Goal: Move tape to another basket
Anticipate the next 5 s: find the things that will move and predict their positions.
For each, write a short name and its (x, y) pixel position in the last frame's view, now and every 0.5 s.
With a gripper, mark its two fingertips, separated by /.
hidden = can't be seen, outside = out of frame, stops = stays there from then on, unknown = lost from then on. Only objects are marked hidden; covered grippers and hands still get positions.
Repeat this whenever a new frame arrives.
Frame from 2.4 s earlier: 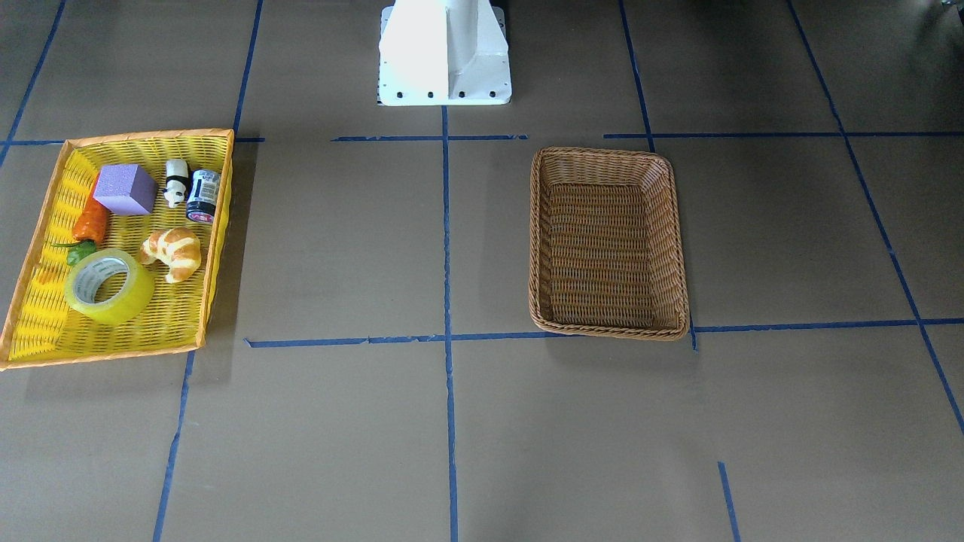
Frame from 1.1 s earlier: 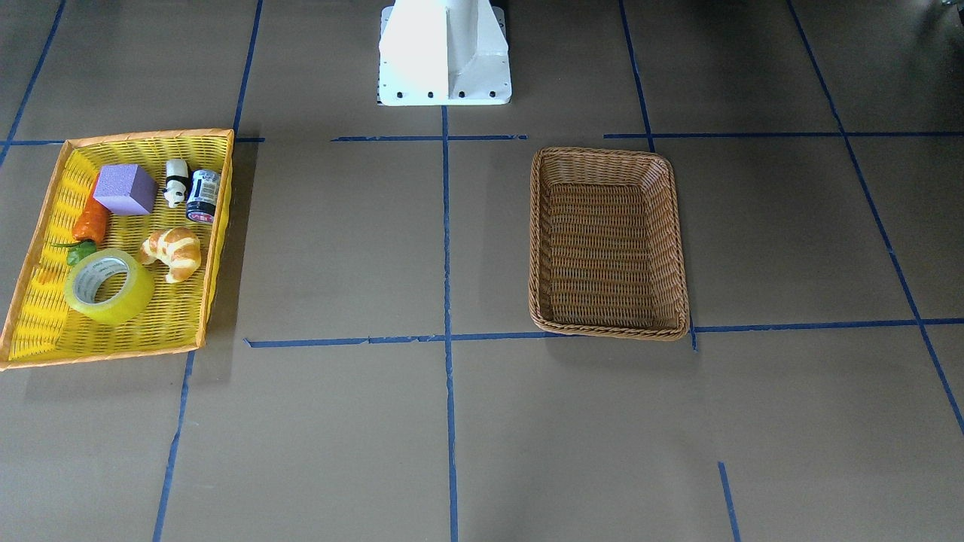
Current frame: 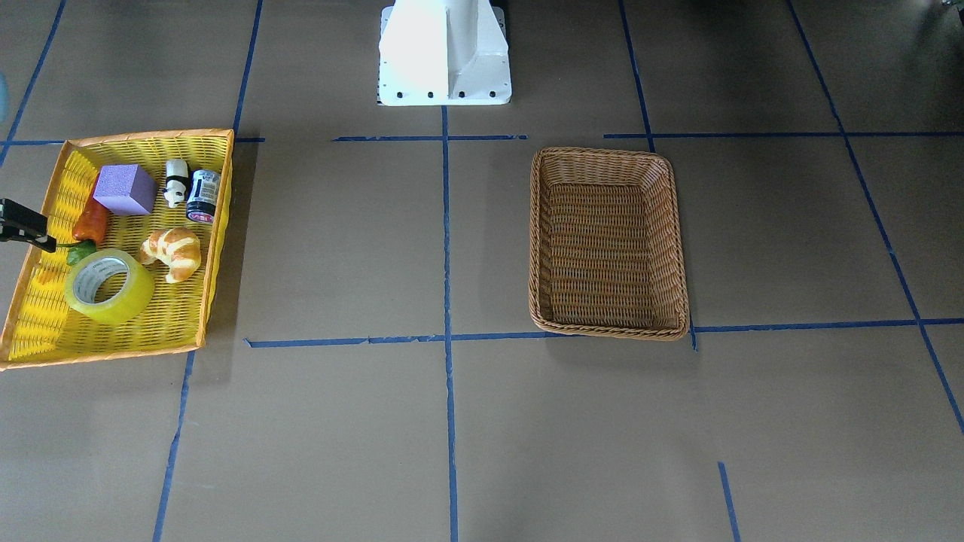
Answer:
yellow tape roll: (110, 286) (110, 286) (111, 284) (112, 281) (161, 247) (240, 191) (309, 133) (348, 75) (365, 34) (378, 2) hidden
robot's left gripper: outside outside outside outside outside/(960, 136) (933, 147)/(892, 125) (770, 138)/(732, 113) (589, 99)/(554, 64) (485, 17)/outside outside outside
robot's right gripper: (36, 246)/outside (78, 274)/(22, 288) (91, 280)/(42, 292) (85, 286)/(61, 292) (87, 273)/(75, 277) (196, 200)/(185, 203) (303, 121)/(292, 126) (335, 76)/(326, 82) (366, 44)/(360, 52) outside outside

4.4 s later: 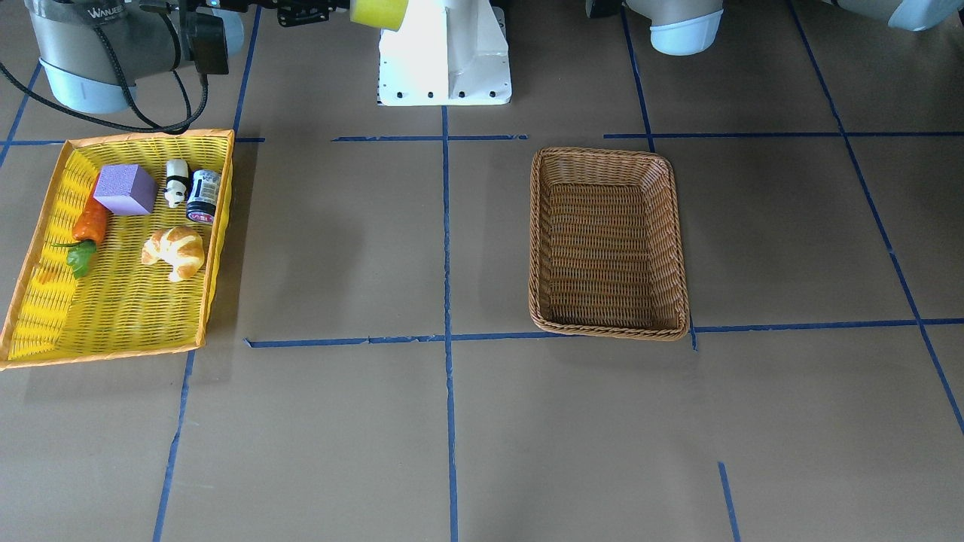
yellow tape roll: (378, 2) hidden hidden hidden hidden hidden hidden (459, 39) (496, 100) (541, 167) (575, 205)
robot's left gripper: outside outside outside outside outside outside outside outside (473, 104)/(473, 103) (551, 188)/(551, 188) (580, 238)/(580, 238)
robot's right gripper: outside/(368, 2) outside outside outside outside outside outside outside/(314, 28) (232, 96)/(227, 136) (159, 203)/(131, 228) (104, 236)/(61, 256)

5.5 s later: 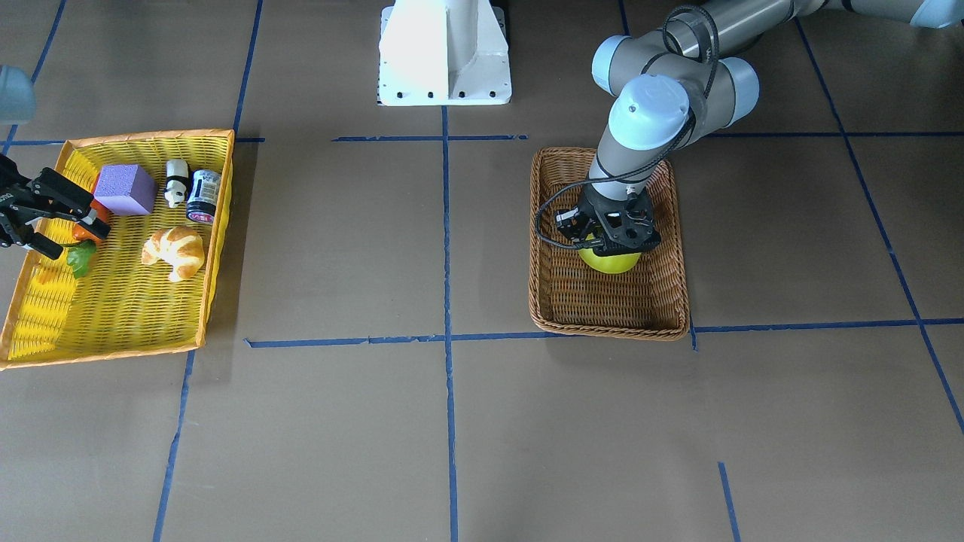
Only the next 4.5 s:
robot's left gripper: (579, 245)/(579, 245) (576, 240)/(576, 241) (589, 236)/(561, 239) (660, 224)/(604, 221) (837, 227)/(776, 211) outside/(962, 201) outside outside outside outside
robot's right gripper: (96, 237)/(51, 256) (97, 237)/(51, 256) (97, 236)/(51, 256) (54, 241)/(6, 259) outside outside outside outside outside outside

